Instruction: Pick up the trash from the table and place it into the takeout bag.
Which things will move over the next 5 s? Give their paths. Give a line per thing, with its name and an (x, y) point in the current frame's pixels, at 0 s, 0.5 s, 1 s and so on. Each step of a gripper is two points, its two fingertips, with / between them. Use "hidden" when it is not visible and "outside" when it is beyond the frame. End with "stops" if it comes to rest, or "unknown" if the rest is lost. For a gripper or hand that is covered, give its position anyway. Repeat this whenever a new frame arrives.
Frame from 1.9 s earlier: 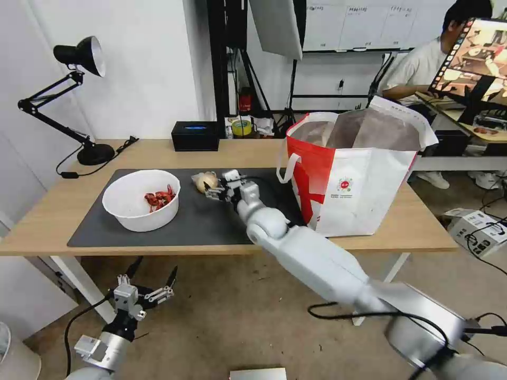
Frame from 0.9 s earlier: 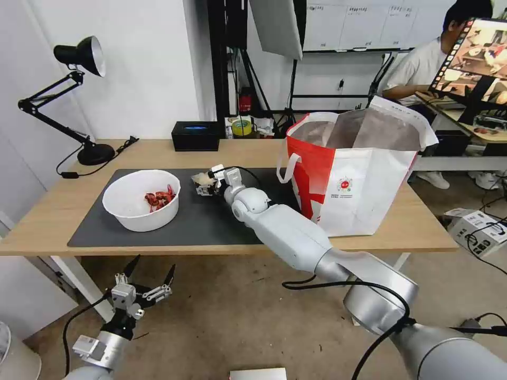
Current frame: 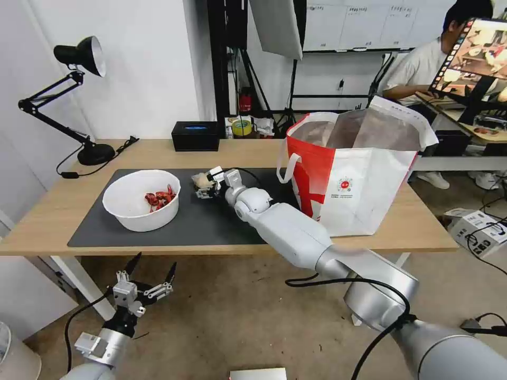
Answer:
crumpled beige plastic wrapper: (204, 181) (204, 181) (204, 177) (204, 173) (212, 164) (251, 139) (305, 114) (340, 104) (341, 112) hidden hidden
robot's left gripper: (141, 254)/(176, 263) (140, 255)/(175, 263) (139, 256)/(174, 265) (137, 258)/(173, 267) (138, 261)/(173, 270) (142, 261)/(178, 271) (145, 264)/(180, 274) (146, 265)/(181, 275) (146, 264)/(182, 273) stops
robot's right gripper: (219, 175)/(195, 187) (218, 177)/(196, 190) (214, 183)/(201, 190) (209, 187)/(207, 187) (219, 174)/(218, 175) (259, 147)/(257, 148) (319, 111)/(317, 111) (343, 120)/(336, 121) (356, 120)/(328, 123) (359, 125)/(322, 128) (360, 116)/(321, 119)

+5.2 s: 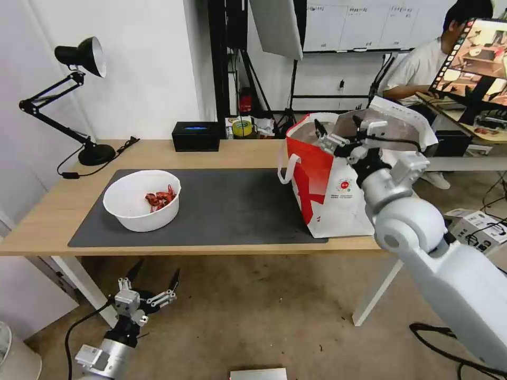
robot's left gripper: (143, 260)/(179, 269) (143, 260)/(179, 269) (143, 261)/(179, 270) (142, 262)/(178, 271) (138, 256)/(174, 264) (111, 212)/(149, 218) (99, 190)/(135, 197) (91, 194)/(124, 194) (83, 214)/(115, 204) (81, 220)/(112, 206) (90, 218)/(119, 204)
robot's right gripper: (354, 119)/(316, 123) (347, 167)/(308, 176) (348, 229)/(311, 235) (340, 250)/(305, 255) stops

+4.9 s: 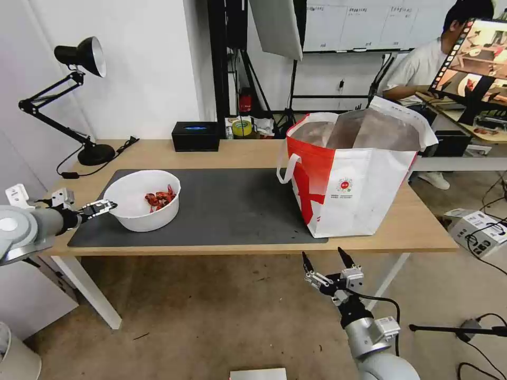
white bowl of crayfish shells: (142, 200) (142, 200) (139, 199) (139, 199) (143, 204) (162, 185) (202, 153) (242, 121) (290, 96) (311, 97) (317, 99)
robot's left gripper: (87, 219)/(117, 204) (96, 218)/(125, 204) (95, 221)/(122, 208) (108, 219)/(121, 213) (119, 209)/(119, 209) (137, 185)/(137, 185) (168, 153)/(168, 153) (221, 112)/(221, 112) (260, 93)/(260, 93) (276, 101)/(276, 101) (277, 105)/(278, 105)

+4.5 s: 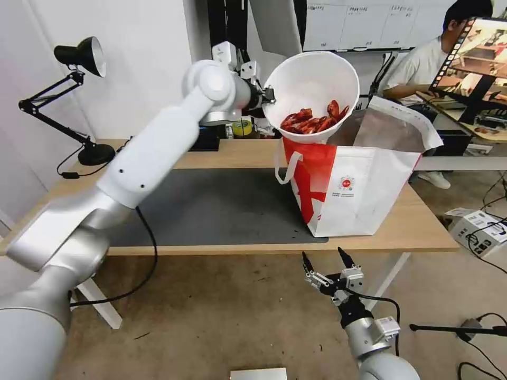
white bowl of crayfish shells: (311, 97) (317, 99) (322, 101) (328, 103) (329, 125) (331, 148) (331, 153) stops
robot's left gripper: (276, 101)/(276, 101) (277, 105)/(278, 105) (289, 84)/(289, 84) (291, 96)/(291, 96) (299, 101)/(300, 101) (303, 112)/(316, 115) (275, 108)/(306, 114) (237, 115)/(269, 117) (177, 151)/(207, 156) (139, 193)/(171, 197) (112, 231)/(148, 231)

